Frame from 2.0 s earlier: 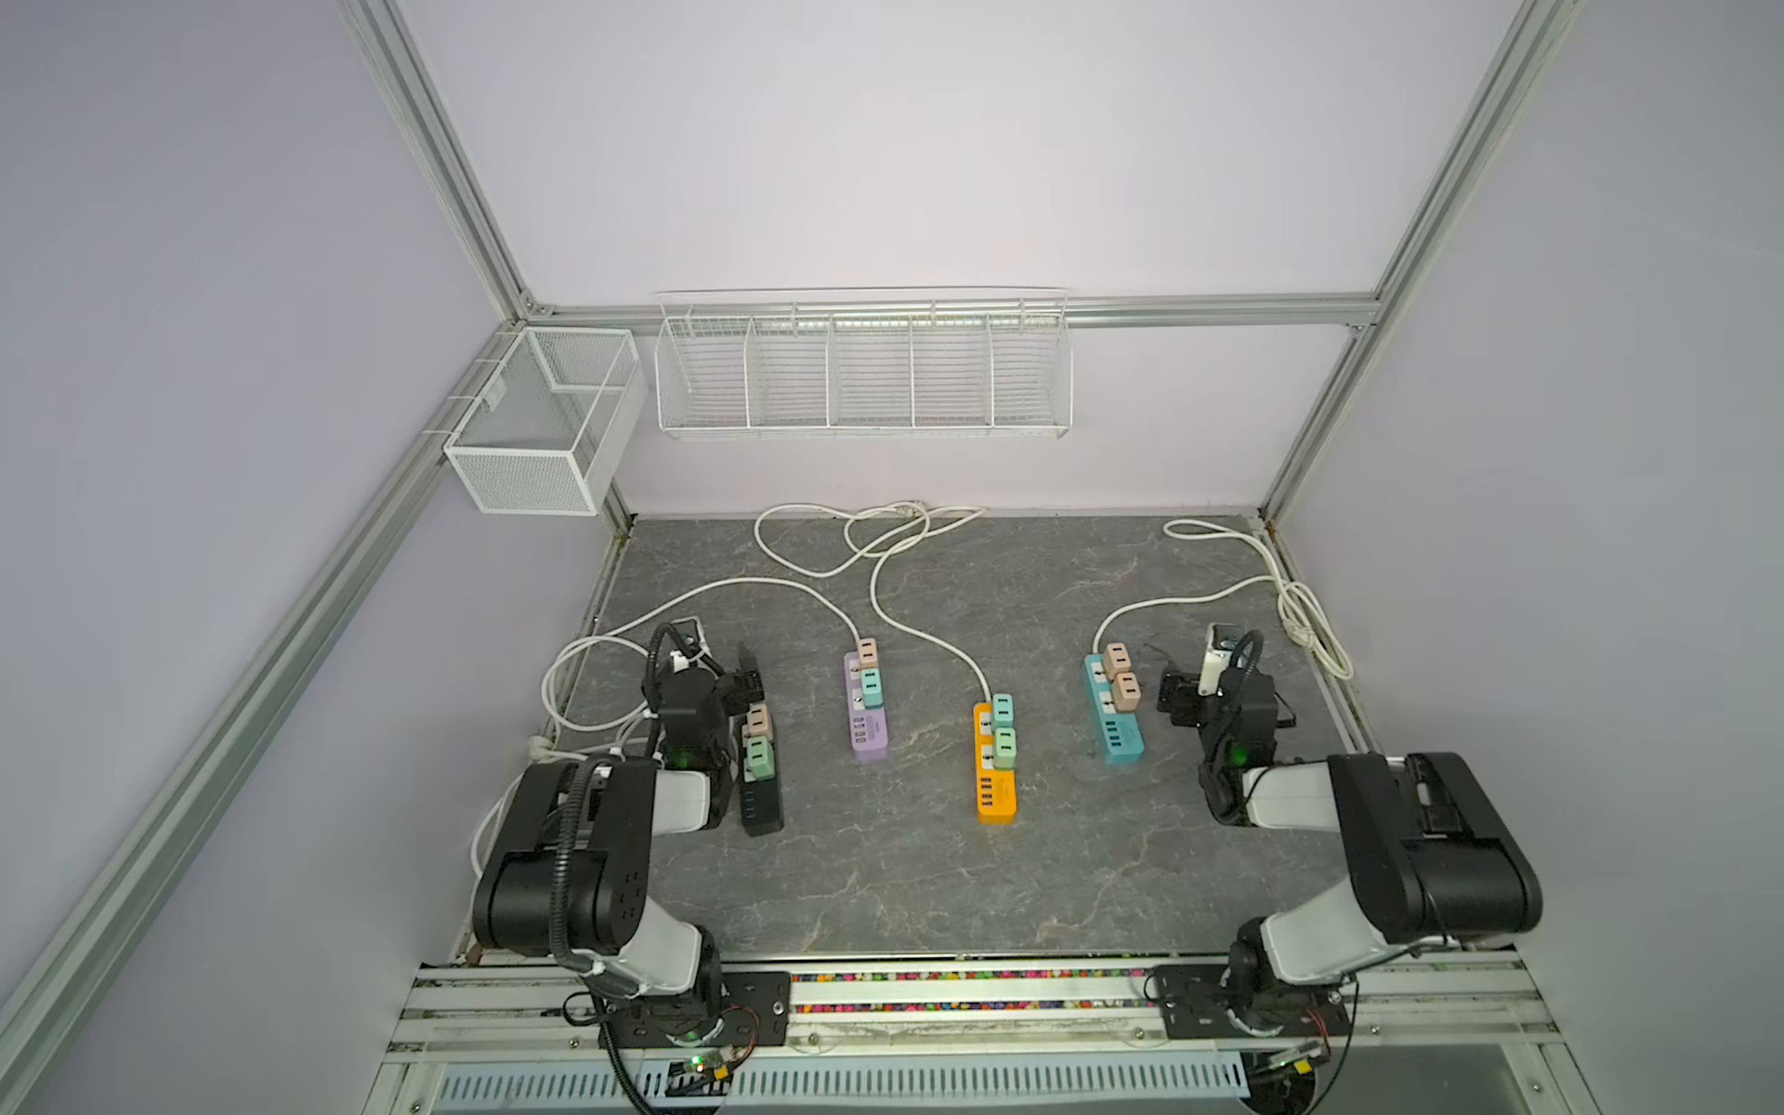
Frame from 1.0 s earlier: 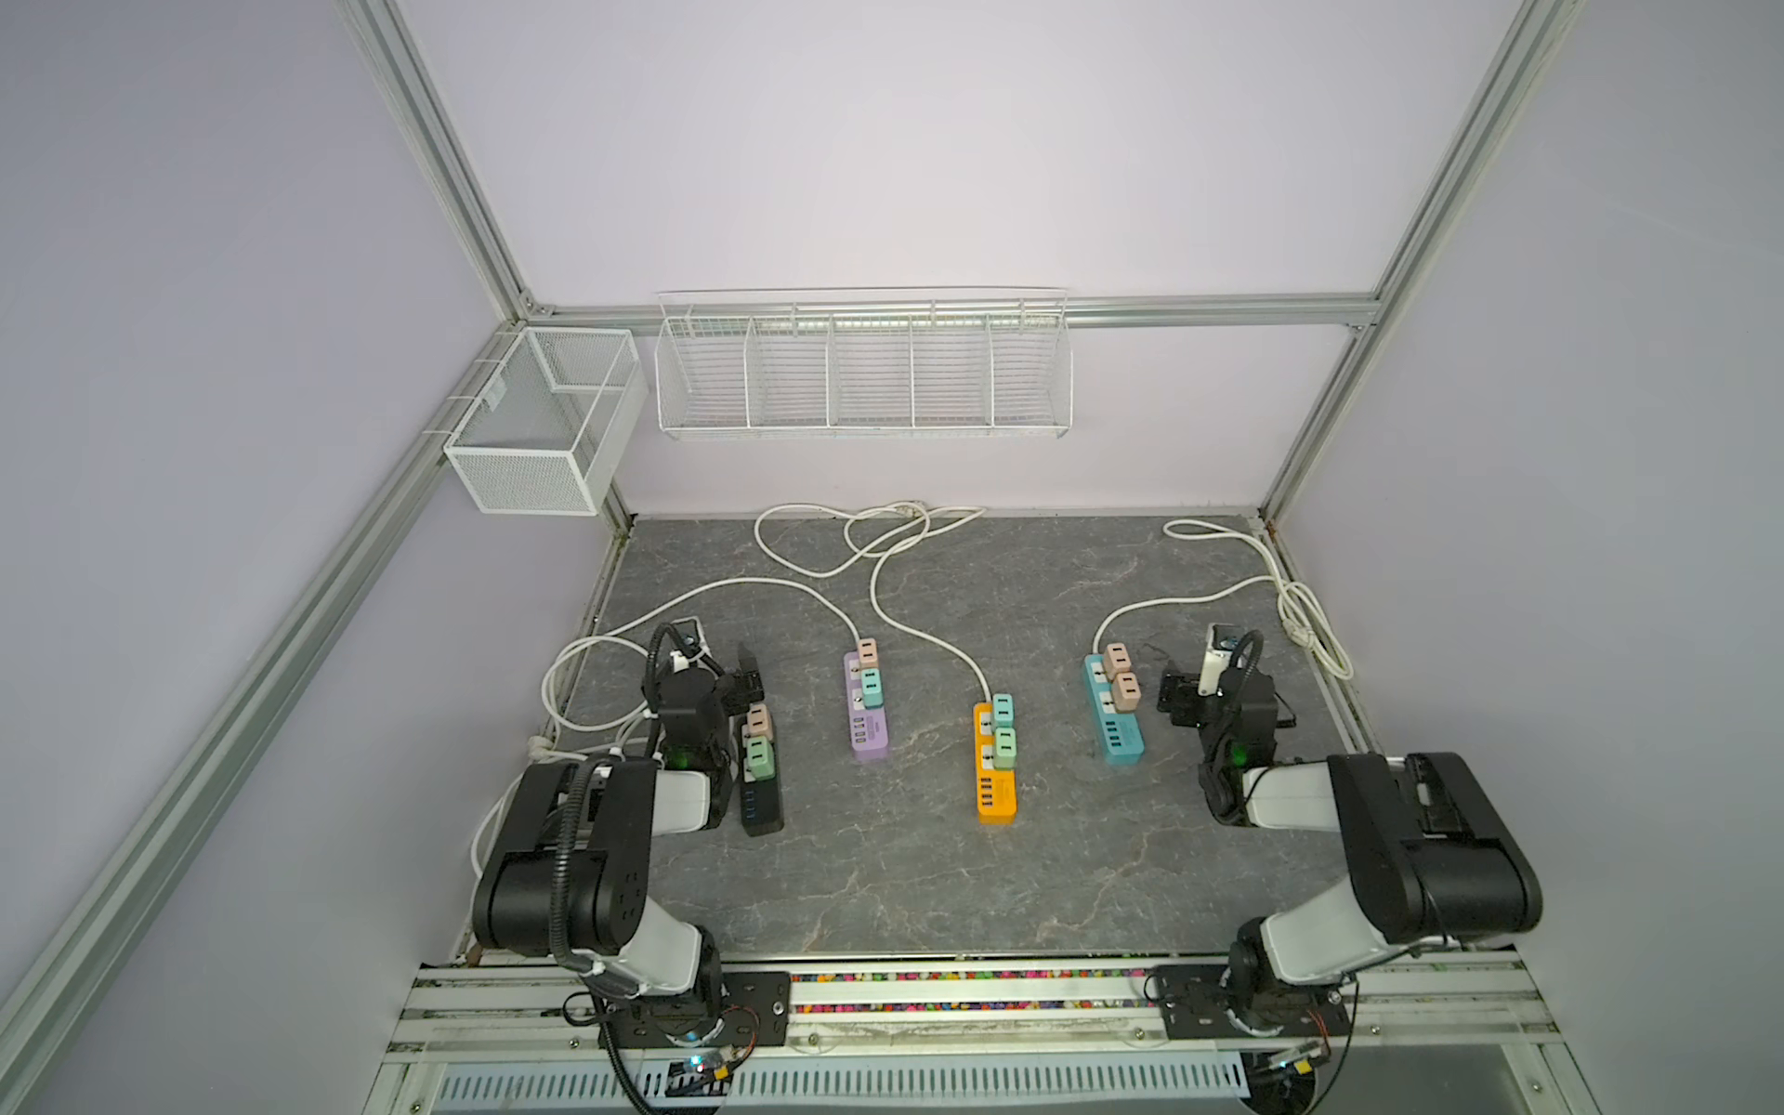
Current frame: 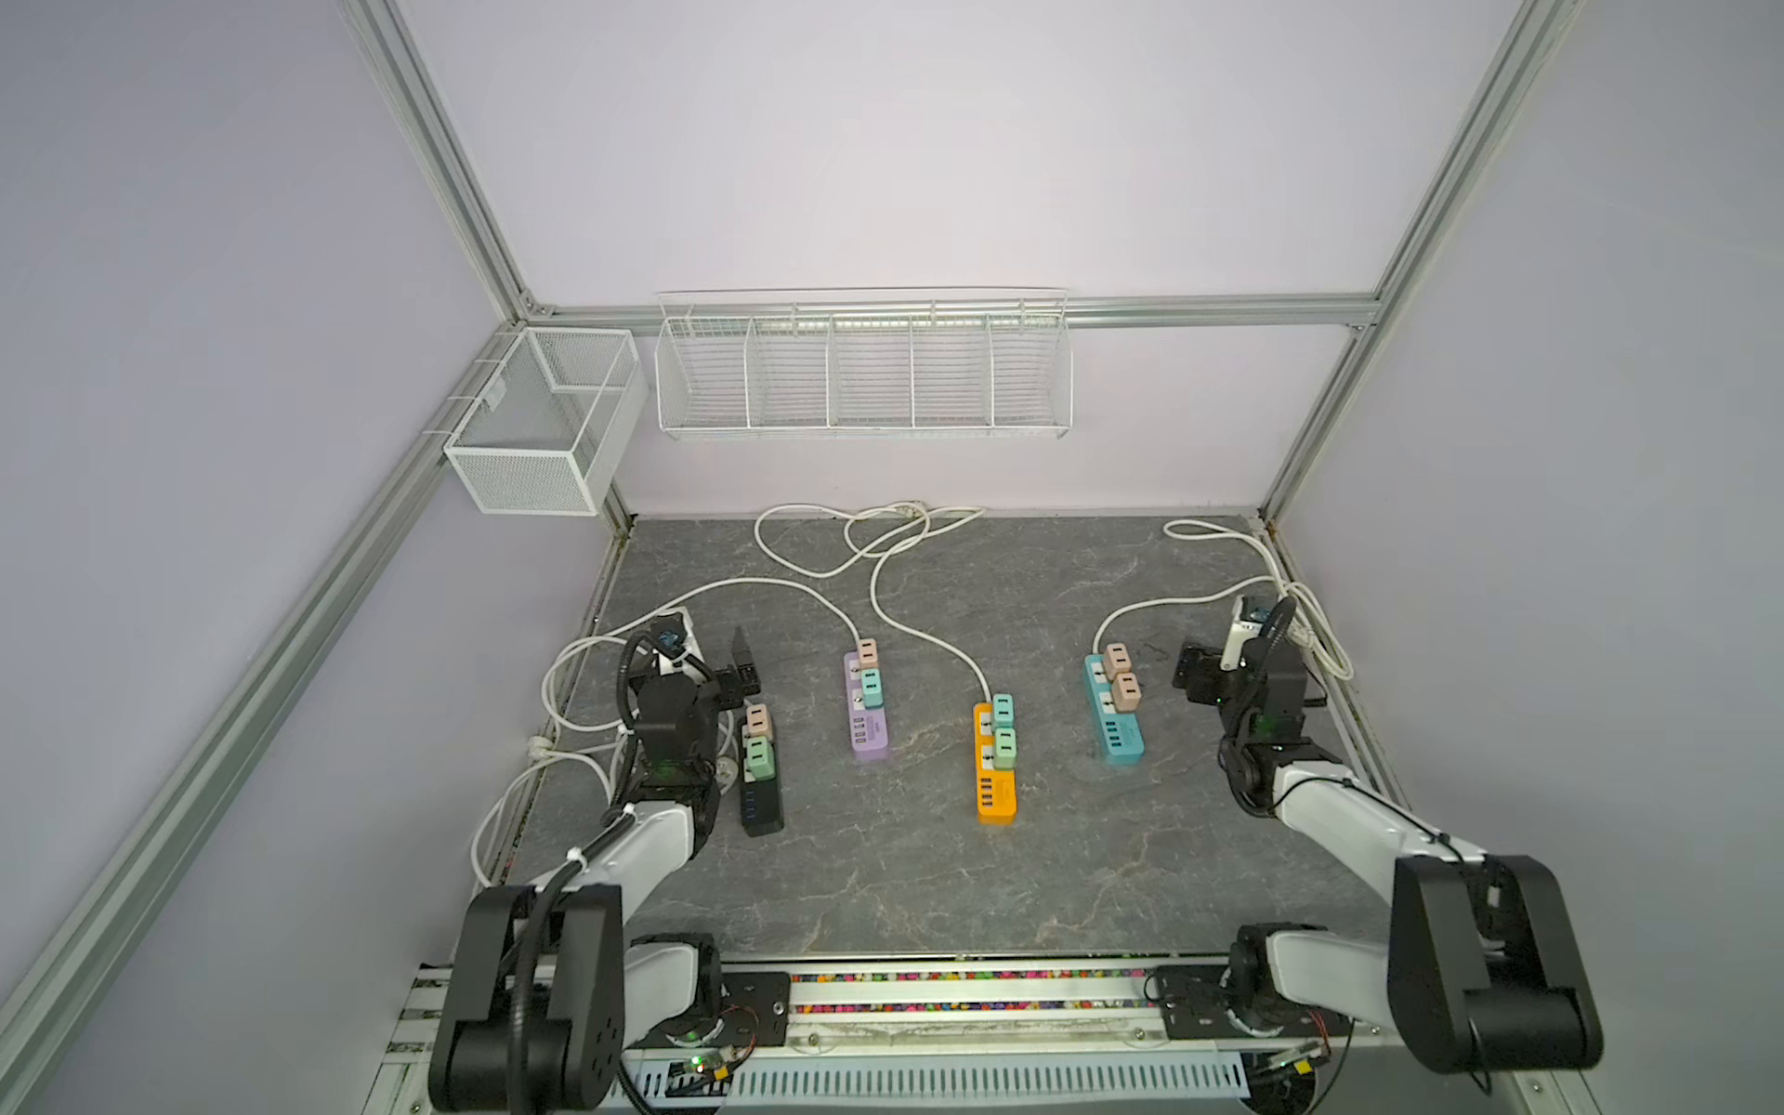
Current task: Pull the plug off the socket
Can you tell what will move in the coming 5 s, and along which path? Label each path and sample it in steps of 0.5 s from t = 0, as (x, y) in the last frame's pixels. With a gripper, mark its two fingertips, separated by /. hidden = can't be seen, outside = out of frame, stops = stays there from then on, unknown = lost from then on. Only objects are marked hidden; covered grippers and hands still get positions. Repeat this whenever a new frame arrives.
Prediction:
teal power strip: (1112, 711) (1112, 711) (1112, 711) (1112, 711) (1112, 711) (1112, 711) (1112, 711) (1109, 714) (1113, 746) (1116, 779) (1118, 794)
left gripper: (697, 638)/(741, 630) (702, 630)/(733, 649) (747, 642)/(767, 679) (837, 665)/(850, 712) (925, 688)/(927, 736) (956, 680)/(956, 730) (964, 677)/(964, 728) (967, 680)/(967, 733) (989, 688)/(987, 739) (1011, 696)/(1007, 745) (1026, 700)/(1020, 750)
right gripper: (1176, 661)/(1207, 641) (1185, 675)/(1204, 644) (1150, 711)/(1165, 671) (1122, 747)/(1130, 700) (1100, 752)/(1106, 705) (1090, 741)/(1096, 694) (1093, 741)/(1098, 697) (1096, 744)/(1098, 702) (1097, 783)/(1099, 740) (1098, 821)/(1101, 777) (1098, 842)/(1098, 794)

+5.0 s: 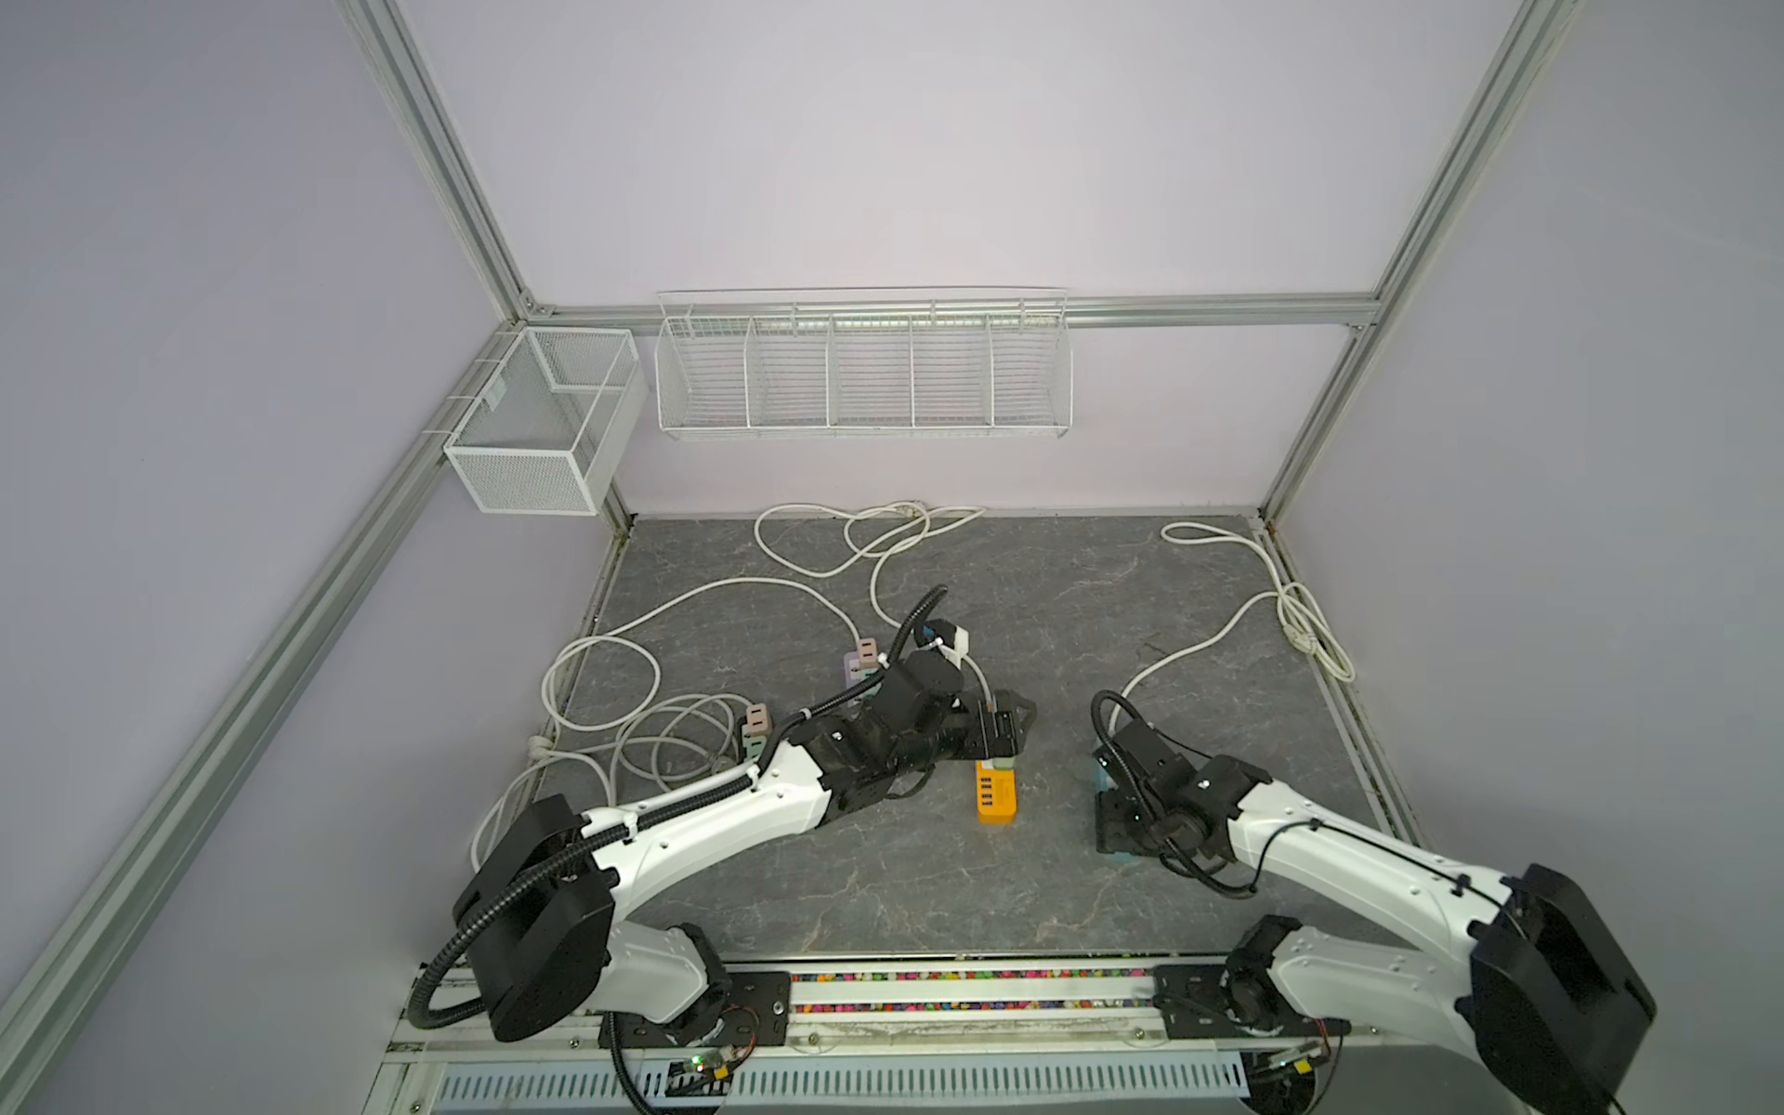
left gripper: (1026, 700)/(1020, 750) (1062, 683)/(1059, 733) (1093, 714)/(1096, 755) (1107, 732)/(1107, 773) (1114, 742)/(1114, 782) stops
right gripper: (1098, 842)/(1098, 794) (1115, 814)/(1118, 761) (1137, 764)/(1140, 714) (1127, 750)/(1130, 704) (1120, 741)/(1123, 696) (1118, 741)/(1121, 697) (1118, 751)/(1121, 713) stops

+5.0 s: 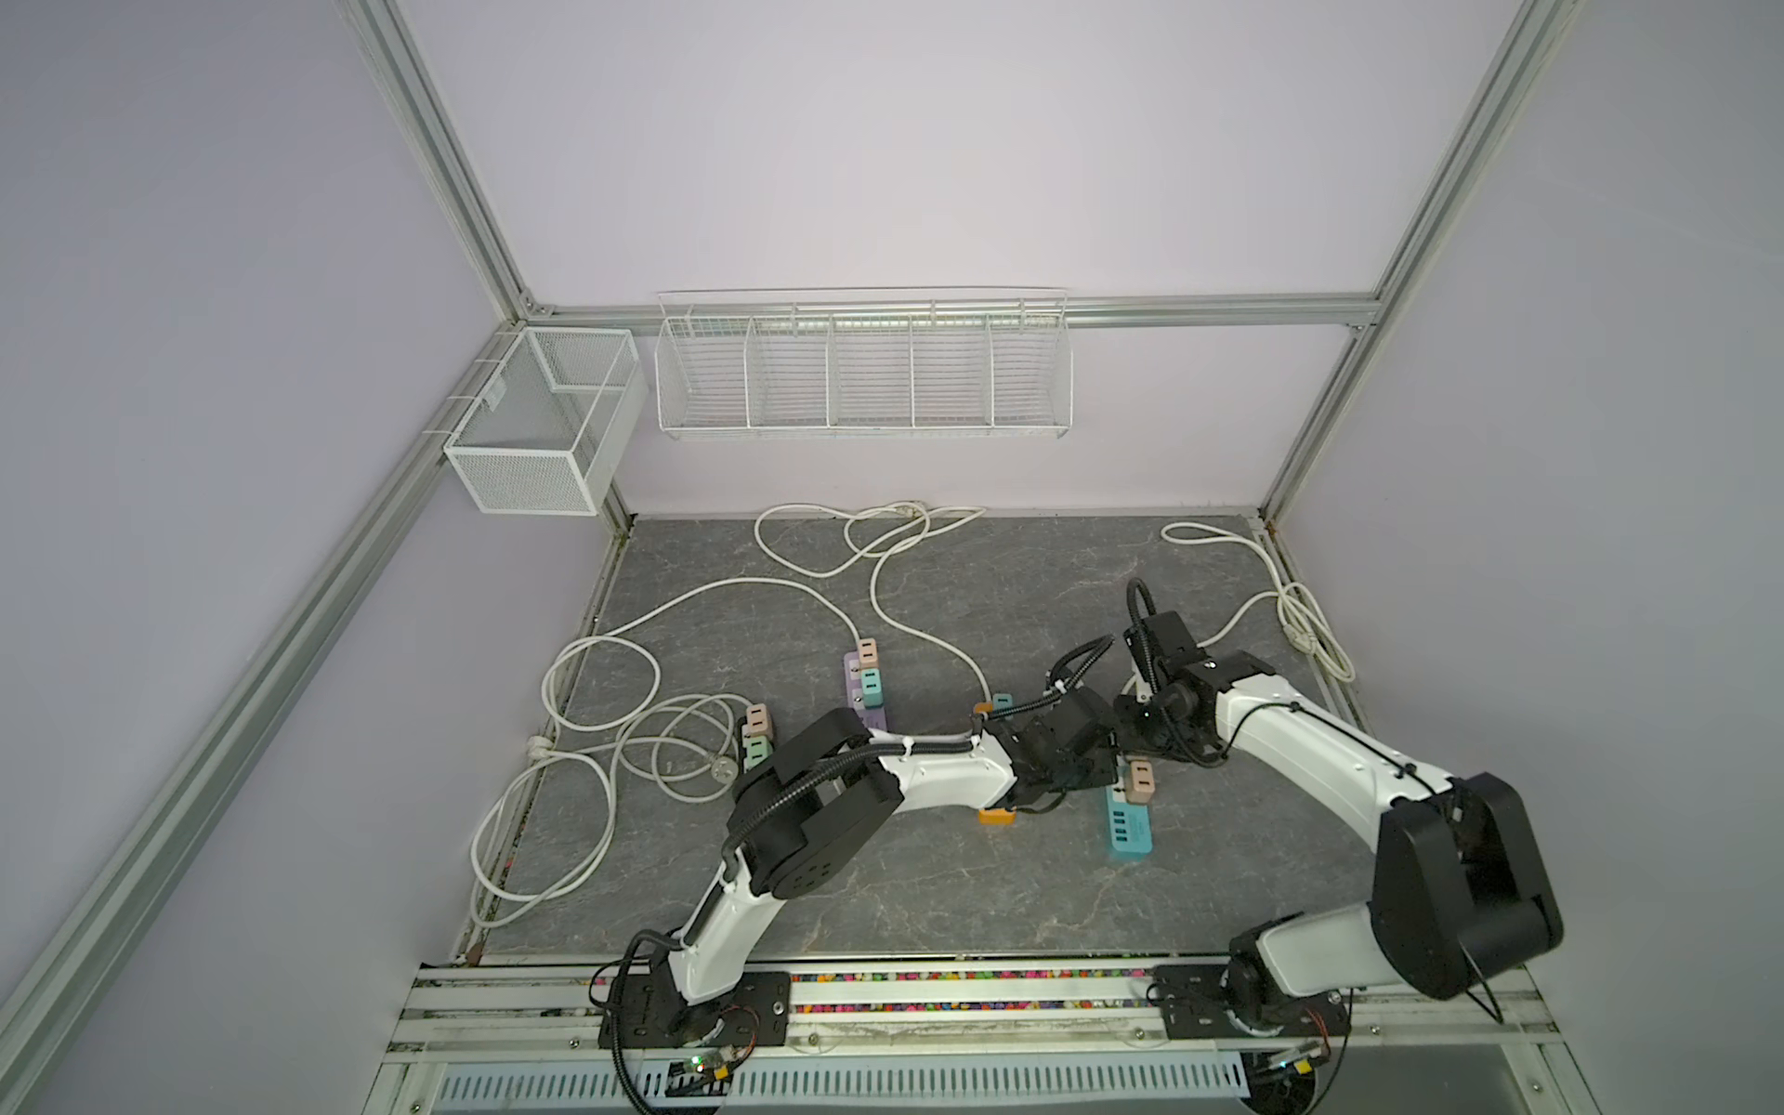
pink plug: hidden hidden hidden (1104, 725) (1075, 723) (1054, 714) (1046, 714) (1051, 714) (1051, 714) (1051, 714) hidden
left gripper: (1121, 744)/(1118, 780) (1123, 741)/(1121, 780) (1121, 730)/(1118, 775) (1081, 718)/(1079, 760) (1049, 720)/(1046, 761) (1026, 722)/(1023, 761) (1030, 711)/(1027, 754) (1035, 702)/(1035, 749) (1049, 703)/(1045, 750) (1093, 722)/(1087, 767) (1128, 754)/(1123, 793)
right gripper: (1121, 750)/(1123, 719) (1129, 739)/(1132, 708) (1149, 728)/(1154, 700) (1112, 732)/(1100, 709) (1078, 731)/(1064, 709) (1059, 722)/(1045, 700) (1052, 723)/(1035, 699) (1059, 723)/(1042, 694) (1077, 709)/(1062, 683) (1112, 730)/(1107, 697) (1143, 772)/(1141, 731)

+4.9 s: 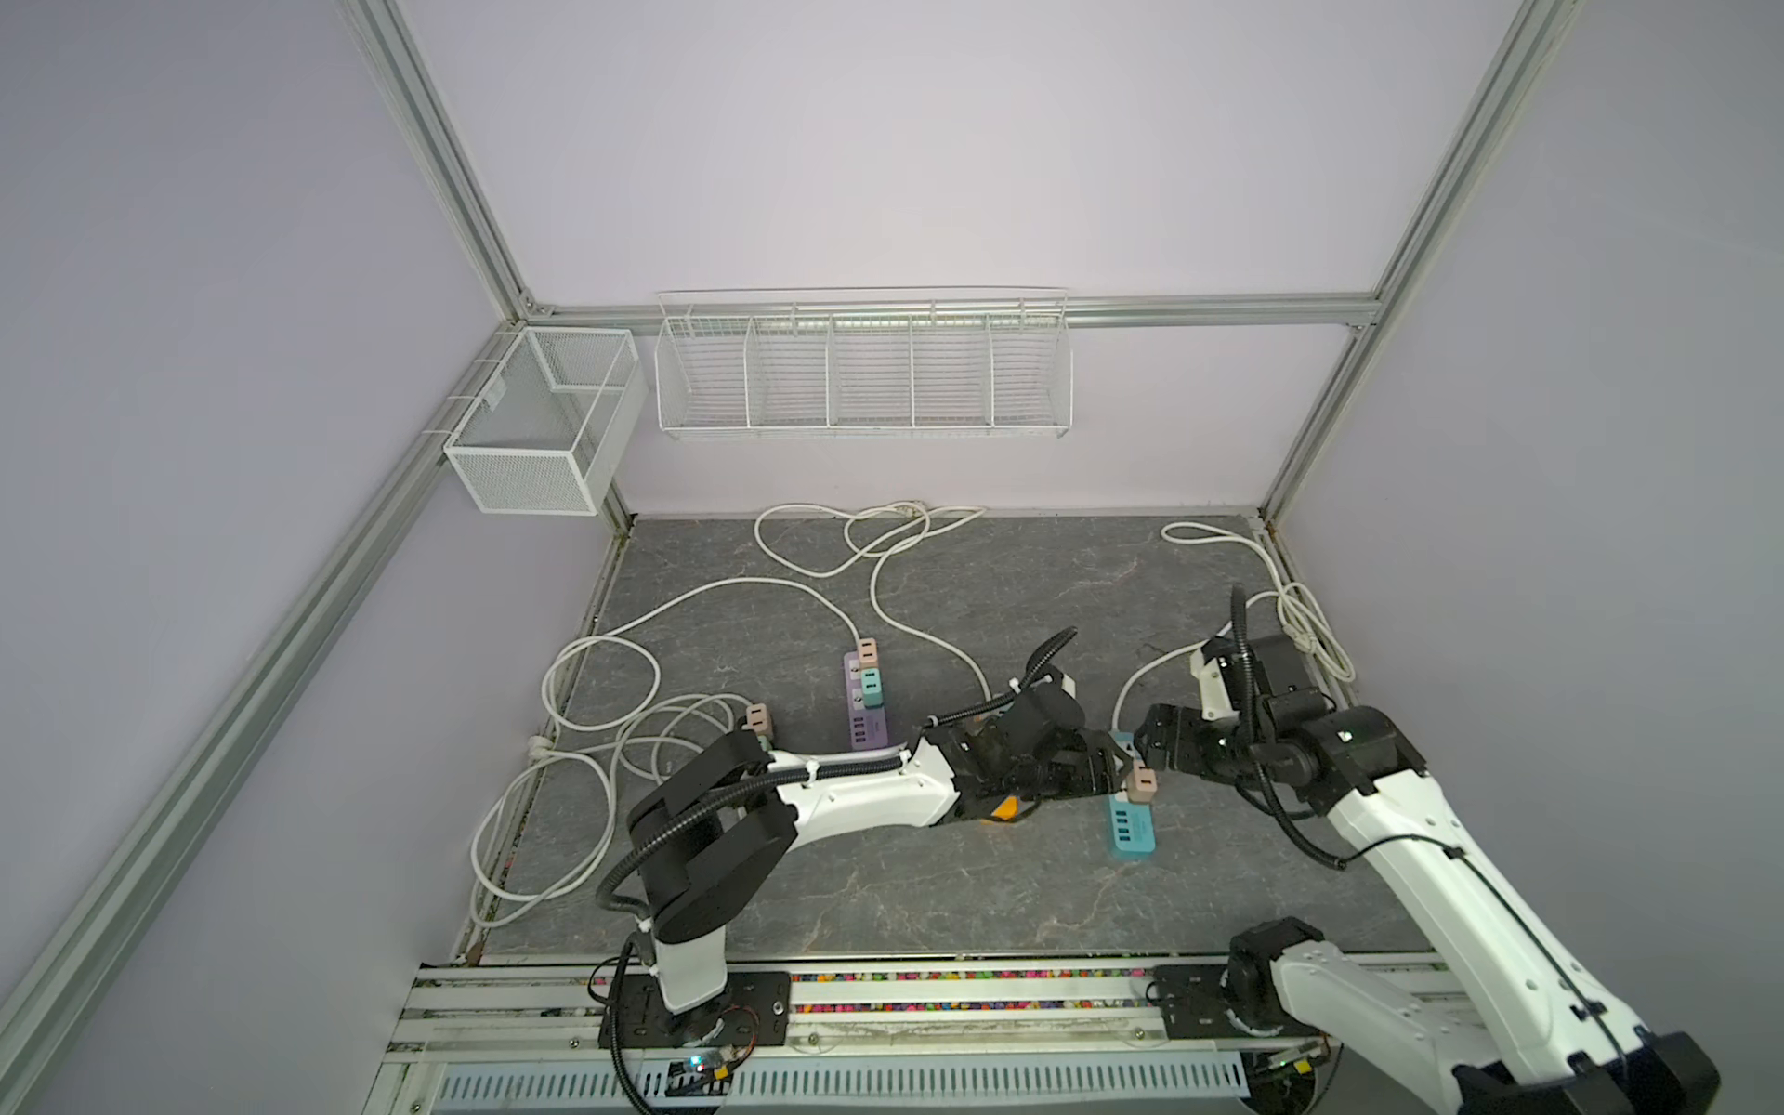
right gripper: (1143, 764)/(1140, 725) (1143, 806)/(1146, 758) (1129, 792)/(1132, 747) (1125, 789)/(1126, 747) (1123, 789)/(1123, 752) (1121, 792)/(1121, 761) (1121, 792)/(1121, 761) (1121, 791)/(1121, 760) (1126, 789)/(1126, 758) (1140, 790)/(1140, 758) (1154, 792)/(1154, 758)

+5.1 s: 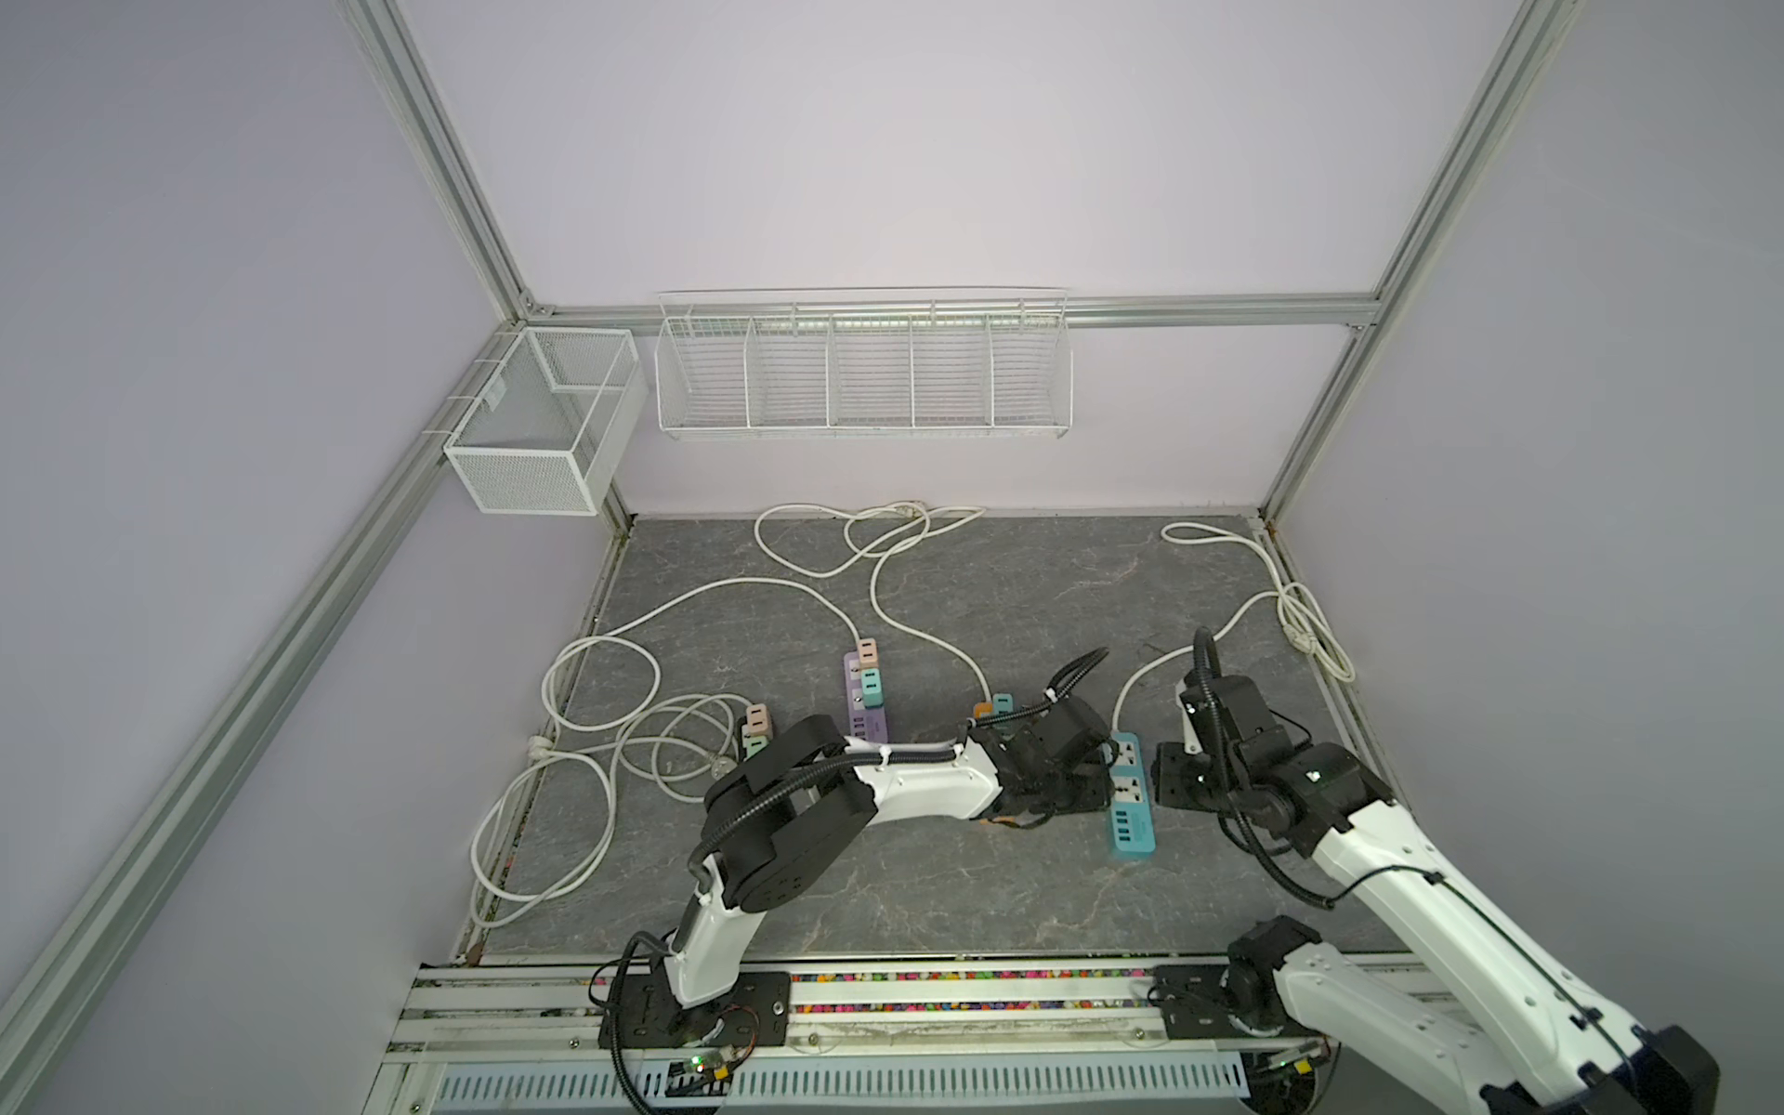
pink plug: hidden hidden (1095, 758) (1066, 756) (1051, 758) (1045, 761) (1045, 761) hidden hidden hidden hidden
left gripper: (1118, 755)/(1115, 803) (1100, 730)/(1095, 772) (1054, 728)/(1051, 768) (1027, 717)/(1024, 761) (997, 722)/(995, 766) (989, 719)/(986, 764) (982, 714)/(979, 764) (972, 731)/(971, 777) (961, 751)/(963, 792) stops
right gripper: (1154, 794)/(1154, 761) (1140, 785)/(1134, 757) (1098, 769)/(1084, 744) (1069, 767)/(1055, 742) (1053, 770)/(1039, 744) (1046, 772)/(1032, 746) (1050, 767)/(1039, 730) (1039, 775)/(1029, 733) (1025, 785)/(1017, 739) (1011, 793)/(1006, 744) (999, 778)/(993, 734)

